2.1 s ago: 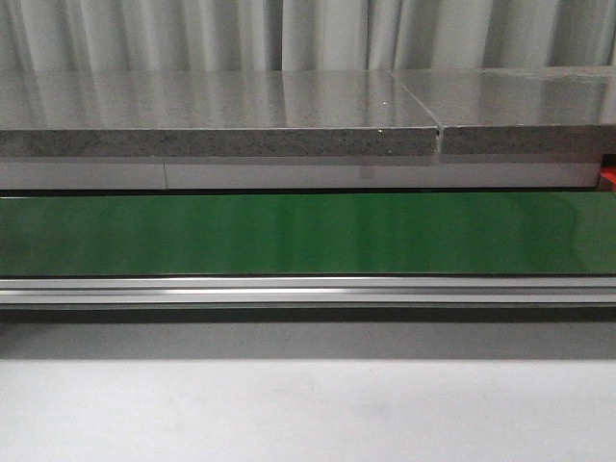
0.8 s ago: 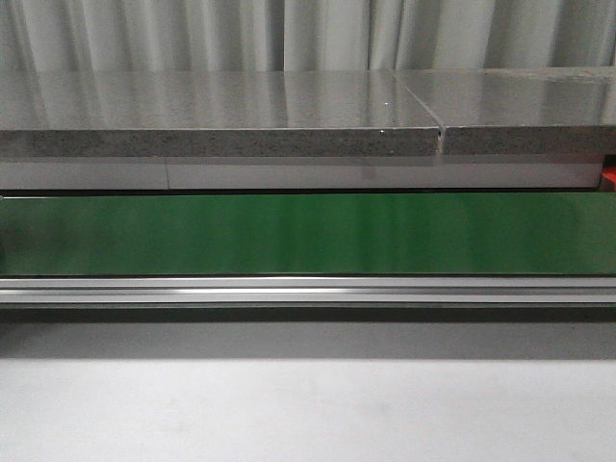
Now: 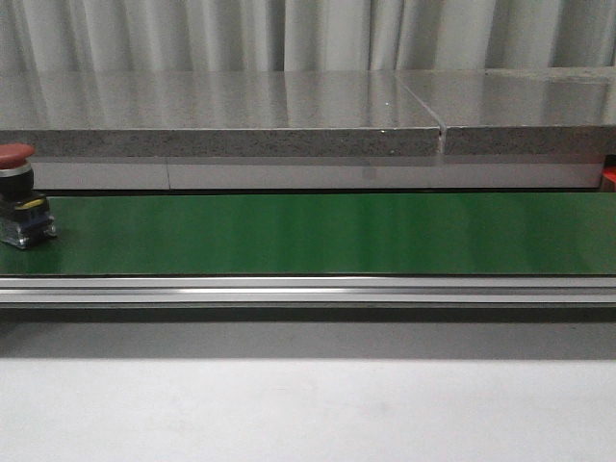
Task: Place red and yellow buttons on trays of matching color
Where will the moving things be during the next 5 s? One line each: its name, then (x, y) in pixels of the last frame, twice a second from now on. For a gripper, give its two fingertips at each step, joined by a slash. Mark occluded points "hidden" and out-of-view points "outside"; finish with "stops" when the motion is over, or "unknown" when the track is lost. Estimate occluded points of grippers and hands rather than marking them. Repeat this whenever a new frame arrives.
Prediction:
red mushroom push button: (20, 196) (53, 196) (88, 196) (123, 196) (158, 195) (194, 195) (228, 194) (264, 194) (301, 194) (337, 194) (373, 194)

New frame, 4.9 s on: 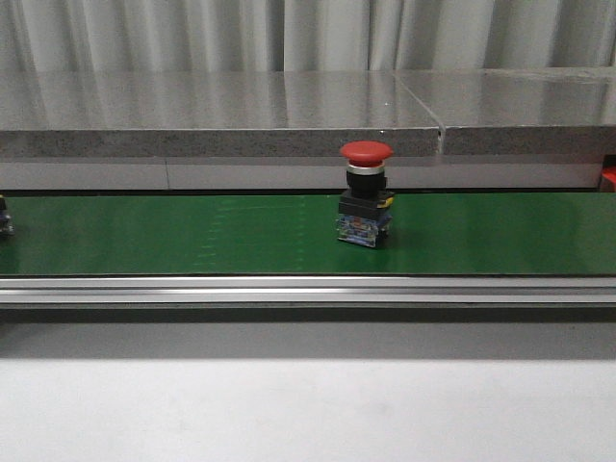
red mushroom push button: (366, 194) (401, 194) (438, 194) (475, 193) (513, 193) (552, 193) (589, 193) hidden hidden hidden hidden
yellow mushroom push button: (0, 202) (13, 194) (44, 194) (77, 193) (111, 193) (147, 193) (181, 193) (218, 193) (254, 192) (289, 192) (325, 192)
robot's right gripper: outside outside outside outside outside (606, 158)/outside (573, 187)/outside outside outside outside outside

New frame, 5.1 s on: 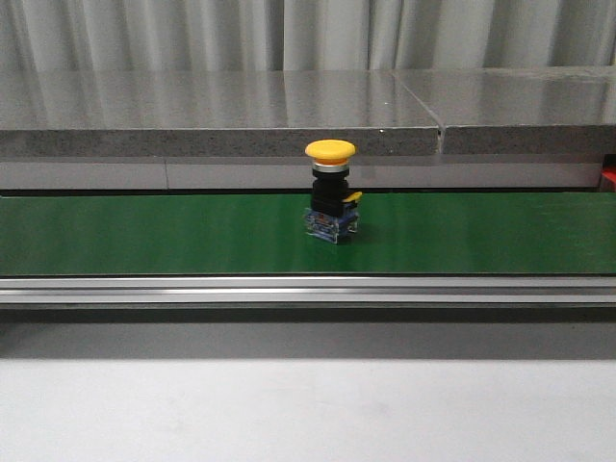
yellow mushroom push button: (332, 192) (369, 192) (403, 191) (443, 191) (484, 190) (520, 190) (558, 177) (614, 115) hidden hidden hidden
robot's right gripper: outside outside outside outside outside (539, 183)/(598, 175) (532, 184)/(565, 179) outside outside outside outside

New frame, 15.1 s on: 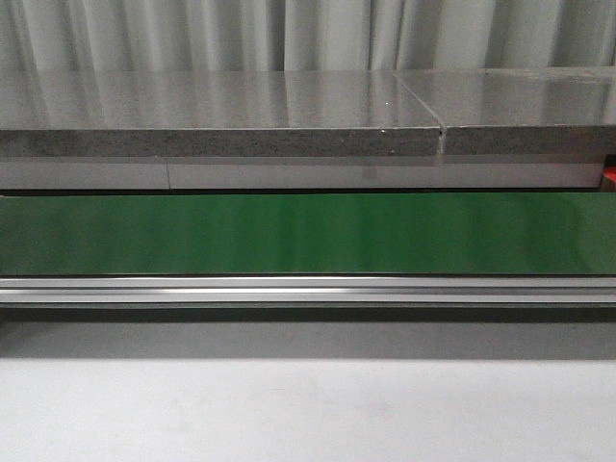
red mushroom push button: hidden (3, 199) (19, 194) (49, 193) (84, 193) (122, 192) (161, 192) (194, 192) (230, 192) (266, 191) (299, 191)

